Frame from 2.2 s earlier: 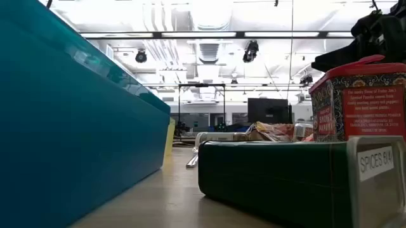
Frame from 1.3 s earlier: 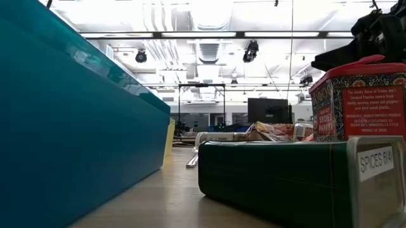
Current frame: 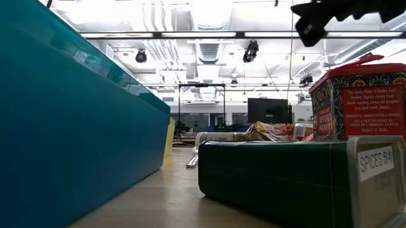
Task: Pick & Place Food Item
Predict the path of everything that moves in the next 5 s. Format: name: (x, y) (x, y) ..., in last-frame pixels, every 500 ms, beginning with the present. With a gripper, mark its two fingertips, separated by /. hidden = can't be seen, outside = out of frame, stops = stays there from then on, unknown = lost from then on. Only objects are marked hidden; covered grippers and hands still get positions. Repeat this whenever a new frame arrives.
robot's right gripper: outside/(291, 9) (330, 17)/(316, 27) (316, 38)/(306, 44) (308, 66)/(302, 71) (296, 61)/(294, 68) (323, 64)/(323, 81) (393, 52)/(368, 81) outside/(392, 130) outside/(394, 147) outside/(400, 148) outside/(403, 151)

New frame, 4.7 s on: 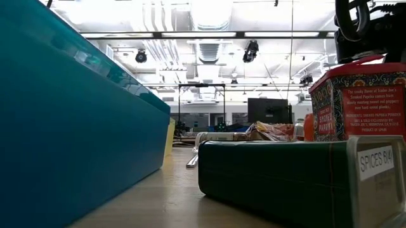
orange and white snack bag: (341, 133) (346, 132) (348, 131) (329, 87) (310, 43) (247, 8) (194, 3) (160, 26) (129, 53) (105, 75) hidden
robot's right gripper: outside/(401, 150) outside/(405, 152) outside (383, 103)/(383, 103) (322, 53)/(322, 53) outside outside (150, 23)/(150, 23) (126, 82)/(126, 82) (121, 88)/(122, 90) (113, 73)/(118, 84)

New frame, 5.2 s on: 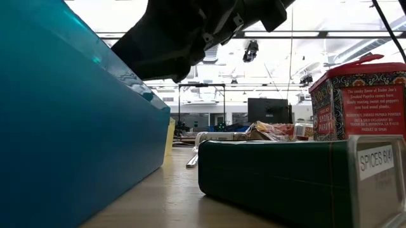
robot's right gripper: (107, 60)/(115, 75) (110, 46)/(117, 62) (161, 50)/(166, 49) (208, 91)/(212, 81) (240, 109)/(242, 96) (272, 111)/(269, 95) (276, 127)/(271, 109) (269, 131)/(262, 115) (264, 139)/(258, 123) (265, 150)/(258, 135) (264, 150)/(258, 135)

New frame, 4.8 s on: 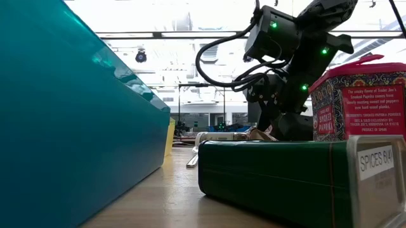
red and white snack bag: (276, 141) (276, 141) (276, 141) (276, 141) (276, 139) (275, 131) (274, 122) (269, 116) (253, 100) (222, 54) (188, 15)
metal spoon: (195, 157) (195, 157) (195, 157) (195, 157) (195, 157) (195, 156) (194, 156) (193, 155) (189, 154) stops
cream spice tin: (221, 141) (221, 141) (221, 141) (221, 141) (221, 141) (220, 141) (219, 141) (217, 141) (212, 141) stops
robot's right gripper: (264, 150)/(258, 135) (264, 149)/(258, 136) (262, 144)/(260, 140) (261, 142)/(261, 142) (258, 135)/(258, 135) (259, 117)/(259, 117) (261, 98)/(261, 98) (261, 99)/(261, 99) (245, 82)/(245, 82) (225, 12)/(225, 12) outside

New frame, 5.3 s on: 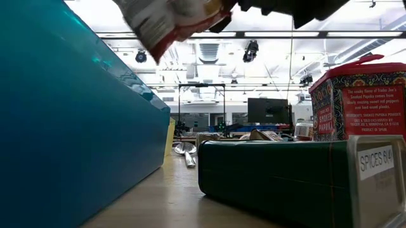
red and white snack bag: (171, 11) (142, 37) (112, 62) (107, 81) (107, 85) (106, 84) (105, 82) stops
robot's right gripper: outside outside (111, 32)/(111, 32) (114, 68)/(114, 68) (115, 69)/(116, 72) (115, 67)/(116, 76) (114, 64)/(116, 78) (124, 47)/(124, 63) (176, 45)/(174, 56) (222, 81)/(225, 81) (250, 97)/(261, 95)

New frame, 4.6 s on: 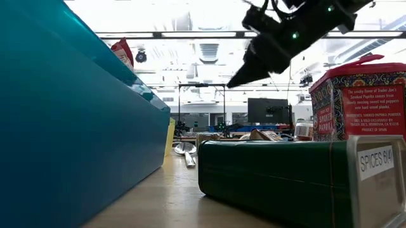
silver snack packet: (261, 138) (261, 138) (261, 138) (261, 138) (261, 138) (261, 138) (260, 138) (257, 138) (254, 138) (252, 137) (251, 136)
robot's right gripper: (230, 88)/(234, 86) (258, 101)/(270, 98) (275, 115)/(287, 112) (271, 117)/(283, 115) (269, 125)/(281, 123) (269, 131)/(282, 130) (270, 137)/(282, 136) (265, 151)/(277, 148) (263, 151)/(275, 148) (268, 150)/(271, 150) (269, 150)/(270, 150)

